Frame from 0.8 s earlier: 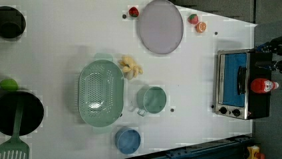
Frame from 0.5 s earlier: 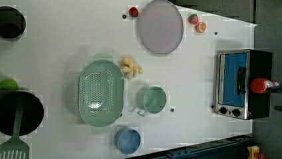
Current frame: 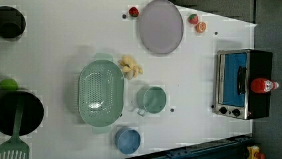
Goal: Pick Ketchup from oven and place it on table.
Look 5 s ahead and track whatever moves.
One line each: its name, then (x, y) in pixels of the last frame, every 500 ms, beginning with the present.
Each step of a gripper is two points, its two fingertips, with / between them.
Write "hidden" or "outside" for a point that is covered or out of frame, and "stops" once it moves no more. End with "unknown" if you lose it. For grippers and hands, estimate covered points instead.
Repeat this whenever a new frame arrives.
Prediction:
red ketchup bottle: (263, 86) (263, 86) (263, 86) (262, 84) (271, 80) (241, 69) (210, 58) (203, 65) (198, 74) (192, 82) (190, 82)
robot gripper: outside outside outside outside (272, 72)/(270, 87) (235, 64)/(243, 78) (198, 56)/(215, 69) (193, 61)/(209, 74) (191, 66)/(204, 80) (190, 72)/(200, 86) (242, 53)/(246, 74)

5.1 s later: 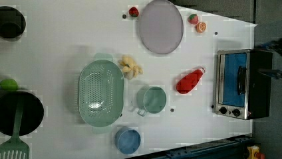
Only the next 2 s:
robot gripper: (256, 47)/(258, 71) outside (262, 64)/(273, 87) stops

